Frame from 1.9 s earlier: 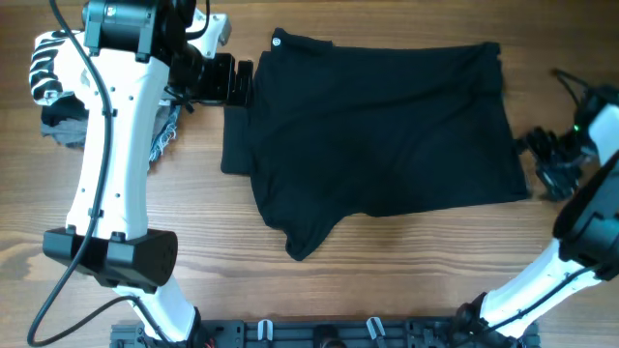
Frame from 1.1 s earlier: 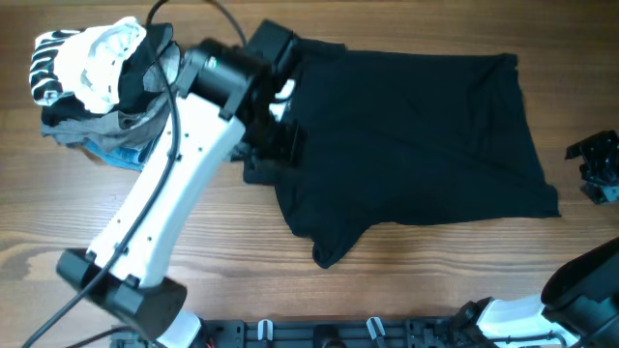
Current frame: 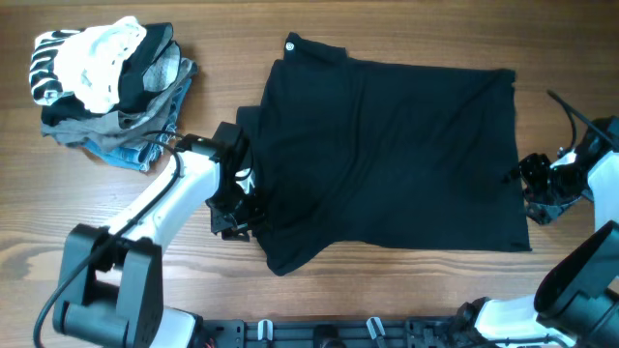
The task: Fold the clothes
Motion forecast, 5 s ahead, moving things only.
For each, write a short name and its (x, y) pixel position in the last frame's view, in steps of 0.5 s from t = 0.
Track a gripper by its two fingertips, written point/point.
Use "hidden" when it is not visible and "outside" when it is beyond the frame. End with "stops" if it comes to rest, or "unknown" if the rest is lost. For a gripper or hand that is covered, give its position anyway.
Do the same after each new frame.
black polo shirt: (379, 158) (379, 158) (375, 154) (389, 133) (389, 125) (387, 130) (388, 127) (382, 127) (378, 128) (373, 129) (353, 124)
robot's left gripper: (250, 239)/(270, 233) (248, 230)/(282, 221) (261, 260)/(296, 253) (282, 168)/(282, 168) (291, 161)/(291, 161) (268, 184)/(268, 184) (265, 144)/(295, 144) (285, 132)/(318, 137) (272, 49)/(302, 54) (303, 81)/(303, 81) (255, 50)/(266, 51)
robot's right gripper: (502, 181)/(520, 208) (516, 243)/(518, 249) (518, 199)/(518, 200) (517, 183)/(518, 184) (530, 174)/(530, 175) (533, 183)/(533, 183) (537, 146)/(547, 178) (493, 122)/(510, 142) (490, 100)/(513, 121) (496, 103)/(521, 124) (477, 125)/(499, 144)

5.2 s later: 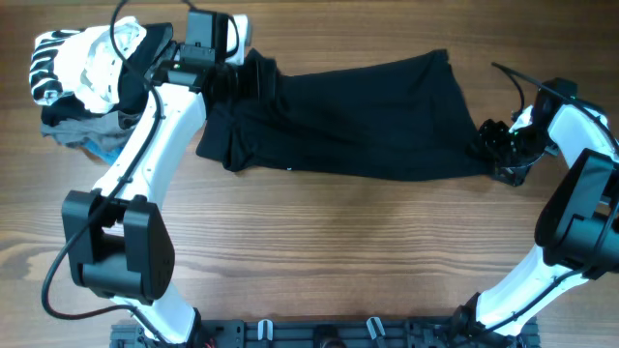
black polo shirt: (345, 123) (344, 124) (335, 142) (331, 159) (331, 159) (331, 159) (331, 159) (333, 164) (333, 171) (330, 178) (327, 183)
robot's left gripper: (235, 82)/(278, 82) (228, 156)/(255, 152) (213, 193)/(213, 193) (195, 217)/(224, 206) (246, 83)/(267, 86) (253, 77)/(262, 78) (280, 71)/(280, 71) (267, 119)/(268, 119) (262, 121)/(263, 121) (232, 165)/(235, 165) (234, 179)/(234, 179)
robot's right gripper: (464, 151)/(490, 176) (453, 152)/(477, 175) (444, 184)/(445, 184) (495, 168)/(517, 190) (479, 148)/(498, 169) (480, 150)/(500, 171) (486, 138)/(506, 158) (451, 88)/(477, 96) (457, 107)/(458, 107) (468, 143)/(469, 143) (467, 170)/(468, 171)

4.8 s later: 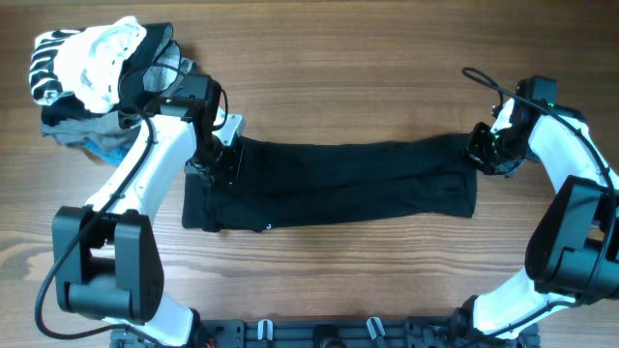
black polo shirt: (327, 183) (326, 184) (325, 184) (336, 180) (386, 170) (363, 178) (365, 175) (366, 174) (366, 174) (325, 171) (314, 176)
robot's left gripper: (228, 177)/(240, 178) (231, 183)/(234, 183) (218, 188)/(250, 189) (193, 157)/(244, 167) (194, 162)/(245, 172) (195, 162)/(245, 171) (199, 157)/(249, 167) (202, 153)/(251, 162) (259, 189)/(297, 179) (301, 208)/(303, 208) (295, 168)/(310, 168)
robot's right gripper: (465, 160)/(465, 160) (468, 166)/(487, 178) (457, 161)/(486, 182) (438, 182)/(440, 183) (470, 136)/(472, 137) (393, 152)/(416, 158) (424, 160)/(425, 160) (401, 145)/(402, 145) (396, 186)/(396, 186) (395, 188)/(395, 188) (401, 162)/(402, 162)

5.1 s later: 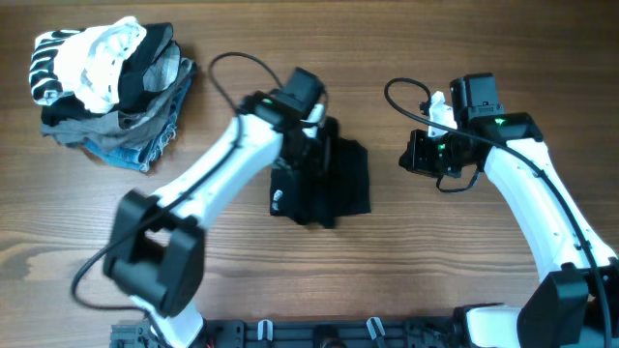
black polo shirt: (320, 179) (320, 177) (323, 178) (323, 172) (323, 169) (324, 168) (322, 167) (296, 167) (144, 56) (88, 76) (87, 77)
robot's left gripper: (313, 169)/(322, 169) (246, 131)/(283, 121) (258, 150)/(301, 147) (291, 215)/(291, 215) (234, 154)/(251, 138) (272, 201)/(308, 185) (298, 195)/(327, 171) (300, 185)/(301, 184) (89, 51)/(90, 50) (76, 150)/(98, 110) (113, 181)/(179, 181)
robot's right gripper: (401, 162)/(402, 162) (340, 170)/(365, 164) (378, 175)/(399, 177) (347, 165)/(360, 164) (330, 156)/(351, 151) (338, 173)/(360, 170) (338, 173)/(360, 170) (373, 149)/(399, 149) (393, 131)/(420, 133) (387, 136)/(407, 138) (418, 158)/(469, 137)

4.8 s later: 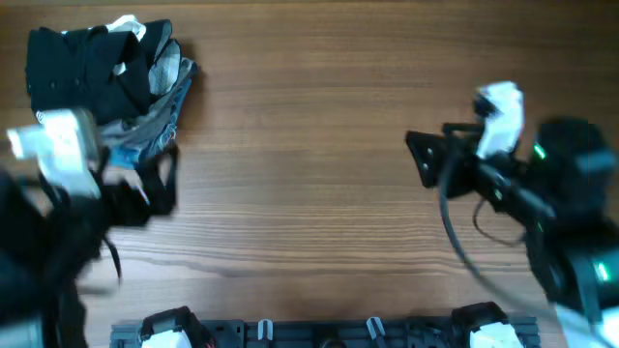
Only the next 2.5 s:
robot's left gripper: (107, 136)/(168, 133) (109, 189)/(176, 187) (109, 189)/(176, 187) (109, 189)/(176, 187) (90, 167)/(164, 169) (173, 185)/(223, 197)
robot's right gripper: (406, 134)/(439, 127) (423, 156)/(466, 156) (413, 184)/(453, 174) (432, 177)/(437, 188) (455, 170)/(418, 193) (455, 170)/(418, 193)

